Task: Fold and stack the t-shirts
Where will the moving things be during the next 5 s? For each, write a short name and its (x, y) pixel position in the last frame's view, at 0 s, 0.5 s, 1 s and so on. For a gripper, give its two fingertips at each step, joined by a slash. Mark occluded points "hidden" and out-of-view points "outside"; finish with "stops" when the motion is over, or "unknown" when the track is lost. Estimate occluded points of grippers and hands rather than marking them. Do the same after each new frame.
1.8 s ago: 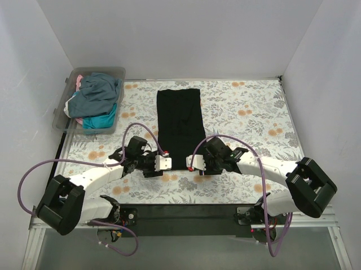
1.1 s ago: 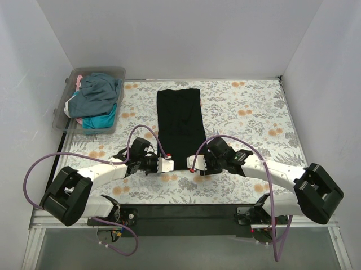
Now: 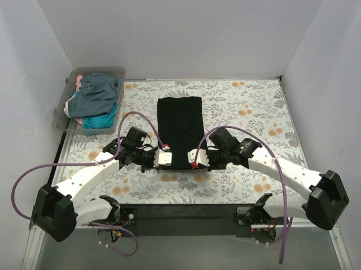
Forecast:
black t-shirt: (180, 133) (179, 147) (180, 141) (179, 136) (183, 157) (184, 167) (184, 169) (184, 169) (184, 167) (184, 164) (183, 163)
robot's left gripper: (162, 167)/(162, 168) (160, 174)/(160, 175) (159, 122)/(160, 123) (160, 127)/(160, 127) (160, 157)/(160, 159) (172, 150)/(172, 158) (180, 150)/(181, 157) (183, 154)/(183, 157) (183, 151)/(183, 152) (184, 138)/(184, 139) (183, 139)/(183, 140)
robot's right gripper: (208, 165)/(208, 165) (208, 170)/(208, 170) (204, 130)/(204, 130) (200, 129)/(200, 129) (204, 155)/(204, 154) (194, 134)/(194, 134) (184, 138)/(184, 138) (181, 144)/(182, 144) (182, 148)/(182, 148) (181, 149)/(182, 149) (181, 146)/(181, 145)

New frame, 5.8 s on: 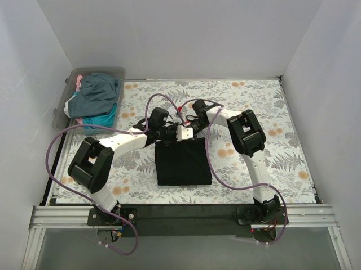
black t-shirt: (183, 162) (182, 161) (183, 156) (183, 155) (183, 155) (183, 155) (183, 155) (183, 154) (182, 151) (182, 148) (182, 148)
robot's left gripper: (182, 137)/(182, 138) (183, 131)/(183, 132) (182, 128)/(182, 132) (176, 108)/(180, 116) (158, 127)/(163, 129) (157, 131)/(162, 132) (158, 132)/(161, 133) (159, 132)/(159, 132) (156, 131)/(157, 131) (154, 125)/(158, 125) (152, 134)/(157, 133)
robot's right gripper: (179, 148)/(179, 148) (179, 150)/(179, 150) (184, 133)/(188, 129) (199, 122)/(203, 118) (200, 130)/(204, 127) (201, 135)/(205, 133) (201, 136)/(203, 135) (202, 134)/(202, 134) (204, 132)/(204, 132) (201, 126)/(205, 124) (204, 138)/(208, 137)

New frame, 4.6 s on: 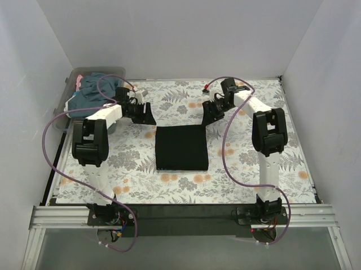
black t-shirt: (182, 148) (182, 148) (182, 148) (181, 145) stops
robot's left gripper: (150, 124)/(156, 124) (152, 137)/(157, 135) (156, 142)/(158, 141) (157, 142)/(157, 142) (153, 143)/(158, 141) (156, 151)/(160, 148) (157, 151)/(161, 148) (160, 152)/(160, 152) (157, 157)/(157, 157) (155, 158)/(160, 155) (157, 158)/(159, 157)
robot's right gripper: (201, 126)/(207, 124) (204, 141)/(208, 141) (203, 145)/(206, 145) (205, 142)/(205, 142) (204, 141)/(209, 141) (203, 147)/(206, 147) (203, 149)/(206, 149) (204, 150)/(204, 150) (205, 153)/(205, 153) (203, 151)/(207, 151) (202, 157)/(205, 157)

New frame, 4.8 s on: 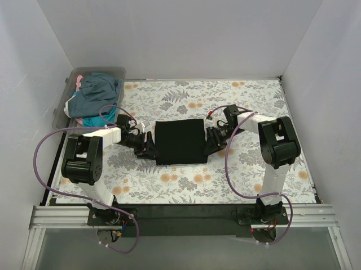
robot's left gripper: (155, 158)/(160, 156) (157, 159)/(158, 159) (156, 161)/(158, 160) (160, 145)/(166, 142) (175, 157)/(182, 148) (172, 159)/(179, 151) (172, 147)/(178, 138) (169, 143)/(176, 134) (168, 127)/(173, 119) (161, 116)/(168, 109) (128, 93)/(144, 89)
robot's right gripper: (203, 154)/(207, 154) (204, 159)/(204, 159) (204, 157)/(206, 157) (197, 140)/(203, 137) (188, 148)/(193, 153) (190, 150)/(196, 156) (180, 144)/(185, 149) (181, 137)/(186, 142) (183, 119)/(188, 122) (189, 111)/(196, 114) (167, 141)/(179, 129)

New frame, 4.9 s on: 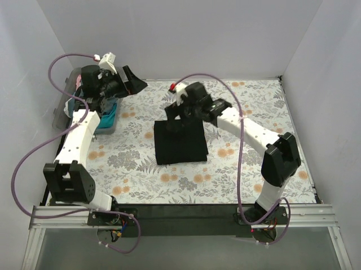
black t-shirt: (180, 142) (180, 142) (209, 135) (238, 128) (249, 128) (255, 128) (259, 128) (260, 122) (262, 109) (262, 100) (261, 96)
robot's left gripper: (133, 88)/(148, 84) (125, 111)/(142, 108) (123, 111)/(141, 109) (124, 112)/(141, 110) (126, 113)/(143, 112) (127, 113)/(143, 111) (126, 112)/(143, 109) (124, 112)/(142, 110) (124, 114)/(141, 112) (124, 116)/(141, 114) (124, 117)/(142, 115)
robot's right gripper: (169, 126)/(182, 117) (172, 153)/(185, 142) (188, 148)/(201, 140) (233, 139)/(246, 133) (253, 138)/(267, 132) (261, 136)/(278, 134) (248, 157)/(266, 157) (246, 142)/(263, 144) (250, 128)/(267, 128) (252, 117)/(268, 116) (252, 114)/(268, 113)

